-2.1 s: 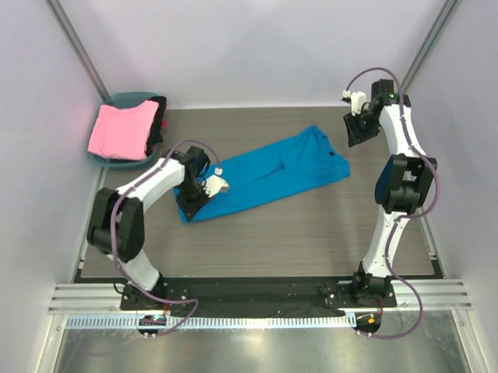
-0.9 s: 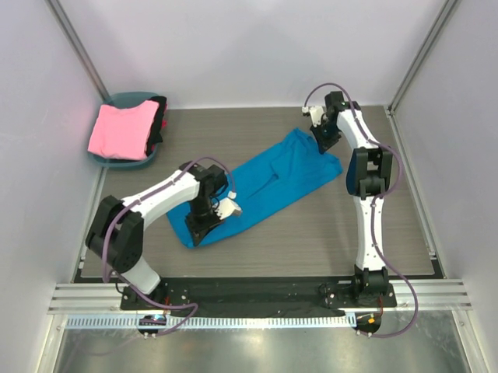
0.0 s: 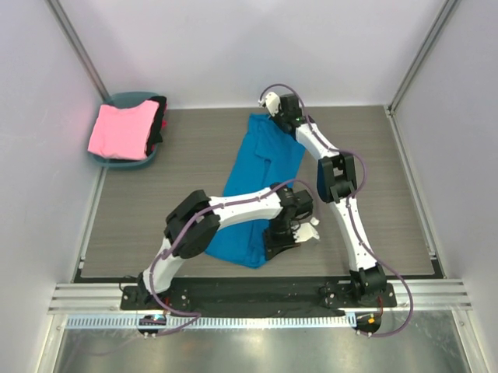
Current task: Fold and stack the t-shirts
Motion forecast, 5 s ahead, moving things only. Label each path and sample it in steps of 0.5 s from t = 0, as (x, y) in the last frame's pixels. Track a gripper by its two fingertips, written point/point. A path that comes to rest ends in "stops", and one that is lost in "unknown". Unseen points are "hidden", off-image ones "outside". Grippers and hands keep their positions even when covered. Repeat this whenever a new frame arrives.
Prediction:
robot's left gripper: (269, 260)/(269, 260) (278, 258)/(279, 262) (260, 186)/(269, 209) (231, 218)/(245, 225) (254, 230)/(264, 232) (256, 244)/(265, 247) (259, 250)/(262, 251) (256, 253)/(256, 253) (246, 253)/(252, 256) (210, 226)/(227, 228) (203, 246)/(218, 242)
robot's right gripper: (283, 121)/(283, 121) (275, 115)/(278, 112) (285, 82)/(302, 76) (289, 169)/(304, 165) (297, 202)/(312, 202) (300, 204)/(315, 205) (299, 204)/(313, 205) (298, 205)/(312, 206) (296, 204)/(310, 206) (284, 239)/(296, 244) (276, 250)/(288, 256)

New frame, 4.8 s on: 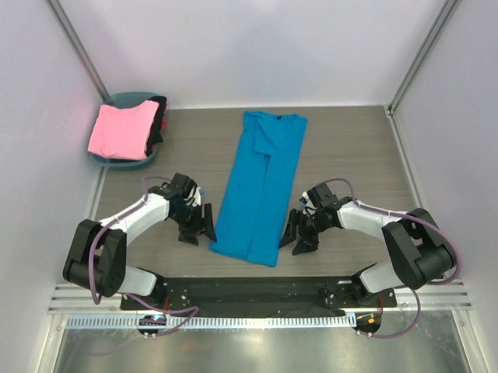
blue t-shirt: (260, 189) (260, 189) (260, 189) (260, 188) (263, 177) (265, 165) (265, 162) (265, 160) stops
robot's left gripper: (200, 244)/(216, 240) (209, 247)/(219, 243) (213, 246)/(220, 244) (217, 244)/(217, 244) (223, 215)/(223, 215) (234, 174)/(234, 174) (238, 162)/(238, 162) (240, 159)/(240, 159) (240, 151)/(240, 151) (224, 157)/(235, 155) (219, 186)/(232, 183)
robot's right gripper: (279, 247)/(292, 253) (273, 256)/(283, 261) (270, 261)/(278, 266) (274, 262)/(274, 262) (277, 235)/(277, 235) (285, 194)/(285, 194) (287, 182)/(287, 182) (286, 176)/(286, 176) (285, 167)/(285, 167) (284, 166)/(294, 171) (283, 197)/(291, 205)

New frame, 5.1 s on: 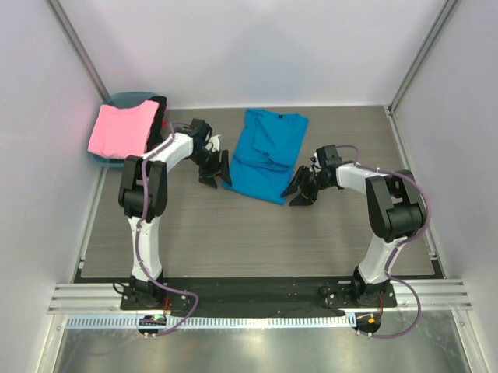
blue t-shirt: (265, 156) (265, 156) (265, 156) (261, 159) (255, 165) (254, 162) (254, 157) stops
robot's left gripper: (219, 188)/(232, 184) (223, 189)/(233, 186) (229, 189)/(229, 188) (227, 193)/(227, 193) (226, 200)/(226, 200) (224, 179)/(224, 179) (228, 142)/(228, 142) (216, 134)/(227, 133) (227, 156)/(235, 154) (233, 169)/(238, 168) (235, 169)/(240, 167)
robot's right gripper: (281, 197)/(289, 204) (277, 201)/(283, 207) (279, 204)/(281, 206) (287, 197)/(287, 197) (293, 186)/(293, 186) (292, 177)/(292, 177) (286, 137)/(286, 137) (285, 127)/(296, 130) (283, 152)/(293, 158) (278, 148)/(286, 155) (278, 151)/(281, 154)

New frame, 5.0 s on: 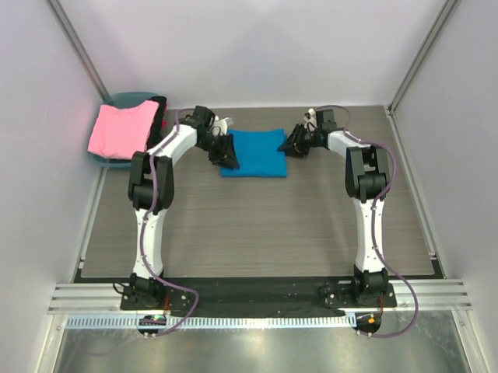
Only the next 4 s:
blue t-shirt: (254, 154) (260, 155) (311, 145) (332, 137) (348, 132) (357, 129) (363, 127) stops
robot's left gripper: (235, 169)/(240, 167) (227, 163)/(232, 163) (214, 156)/(219, 158) (214, 154)/(219, 155) (216, 154)/(220, 156) (221, 156)/(226, 158) (224, 157)/(228, 159) (217, 145)/(225, 149) (189, 129)/(214, 137)
robot's right gripper: (278, 151)/(281, 154) (285, 154)/(285, 154) (333, 139)/(333, 139) (355, 131)/(355, 131) (383, 128)/(383, 128) (385, 126)/(385, 126) (387, 124)/(387, 124) (378, 114)/(401, 118) (312, 119)/(337, 114)

